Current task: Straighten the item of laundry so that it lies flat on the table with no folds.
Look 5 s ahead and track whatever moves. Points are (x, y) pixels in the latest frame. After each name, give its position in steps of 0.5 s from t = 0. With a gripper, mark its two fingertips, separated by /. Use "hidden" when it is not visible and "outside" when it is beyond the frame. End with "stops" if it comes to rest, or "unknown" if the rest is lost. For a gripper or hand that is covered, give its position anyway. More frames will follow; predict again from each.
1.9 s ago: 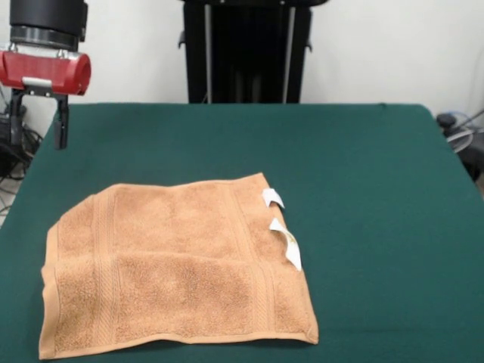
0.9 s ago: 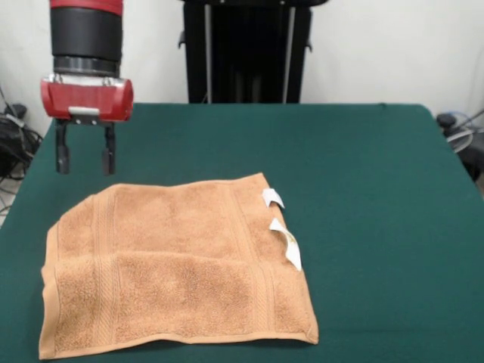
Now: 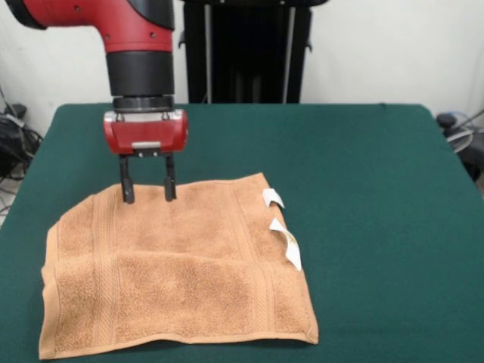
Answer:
gripper: (170, 198)/(140, 200) (161, 216)/(131, 218) (99, 229)/(68, 229) (65, 236)/(32, 235) (65, 243)/(31, 242) (72, 249)/(37, 248) (79, 253)/(44, 252) (95, 258)/(60, 258) (130, 279)/(96, 280) (134, 302)/(101, 303) (124, 305)/(92, 306)

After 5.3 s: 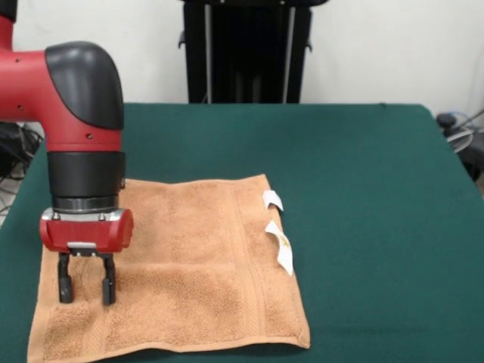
gripper: (108, 303)/(76, 303) (98, 304)/(66, 304) (103, 290)/(71, 290) (115, 273)/(84, 273) (136, 272)/(104, 272) (152, 279)/(121, 279) (164, 278)/(133, 278) (194, 265)/(164, 265) (210, 253)/(181, 253) (188, 249)/(159, 249) (202, 242)/(174, 242)

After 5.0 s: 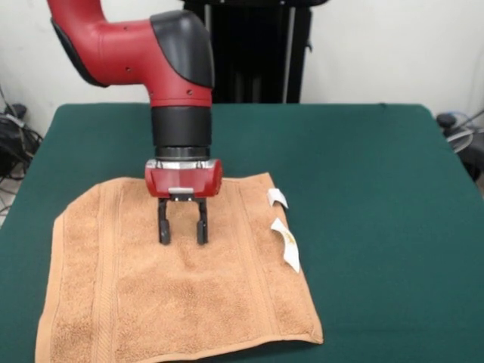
gripper: (202, 242)/(174, 242) (214, 235)/(187, 235) (233, 218)/(206, 218) (251, 198)/(226, 198) (263, 184)/(239, 186) (233, 172)/(207, 172) (175, 155)/(149, 153) (153, 163)/(127, 160) (151, 168)/(125, 165) (142, 169)/(116, 166) (128, 183)/(101, 180)

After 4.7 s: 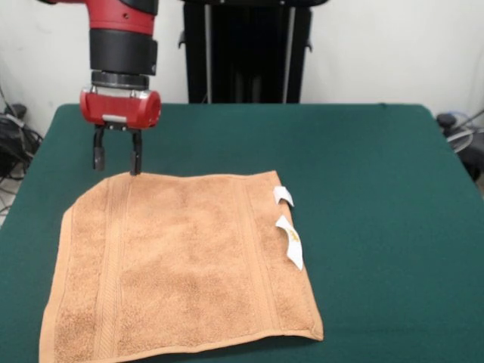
gripper: (134, 174)/(108, 171) (123, 187)/(97, 184) (116, 191)/(90, 188) (111, 197)/(84, 194) (122, 203)/(96, 201) (128, 204)/(102, 202) (130, 205)/(105, 203) (130, 207)/(104, 205) (119, 213)/(112, 212) (115, 213)/(115, 213) (114, 213)/(114, 213)

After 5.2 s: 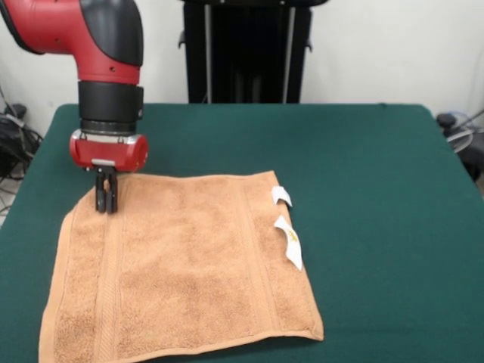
gripper: (111, 210)/(111, 210) (105, 187)/(105, 187) (108, 167)/(108, 167) (117, 166)/(117, 166) (135, 169)/(108, 167) (121, 160)/(93, 158) (100, 147)/(70, 145) (76, 142)/(44, 140) (48, 143)/(16, 140) (33, 144)/(0, 140) (24, 141)/outside

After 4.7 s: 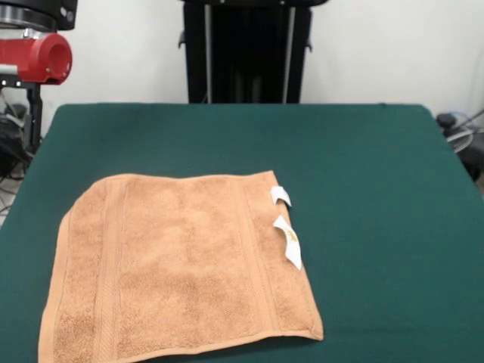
gripper: (31, 144)/outside (20, 138)/outside (20, 138)/outside (73, 150)/(36, 147) (104, 155)/(67, 152) (90, 153)/(53, 149) (94, 156)/(58, 153) (132, 163)/(95, 160) (145, 164)/(108, 161) (150, 164)/(113, 161) (158, 165)/(121, 162)

